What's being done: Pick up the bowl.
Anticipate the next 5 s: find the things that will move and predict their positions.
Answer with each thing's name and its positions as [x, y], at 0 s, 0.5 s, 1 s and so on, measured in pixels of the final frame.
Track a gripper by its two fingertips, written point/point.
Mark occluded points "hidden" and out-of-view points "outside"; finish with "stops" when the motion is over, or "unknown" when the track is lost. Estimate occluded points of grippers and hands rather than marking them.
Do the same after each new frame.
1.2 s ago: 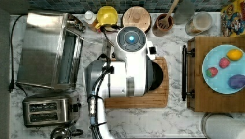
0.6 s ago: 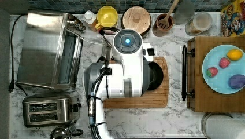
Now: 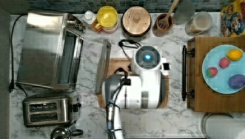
black bowl: hidden [148, 75] [148, 75] [148, 75] [148, 75] [148, 75] [148, 75] [149, 73] [147, 76] [140, 79] [123, 75]
gripper: [144, 77]/[141, 75] [166, 83]/[158, 74] [168, 88]/[161, 80] [163, 92]/[157, 84] [167, 95]/[160, 87] [170, 92]/[164, 85] [163, 92]/[157, 84] [161, 87]/[159, 83] [160, 88]/[158, 86] [159, 91]/[156, 89] [151, 70]/[148, 68]

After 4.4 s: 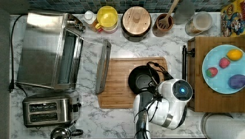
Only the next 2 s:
black bowl: [144, 80] [127, 76] [109, 72] [97, 69] [101, 68]
gripper: [159, 92]/[156, 90] [155, 75]/[152, 72] [128, 68]/[124, 67] [119, 72]/[115, 71] [125, 72]/[121, 71]

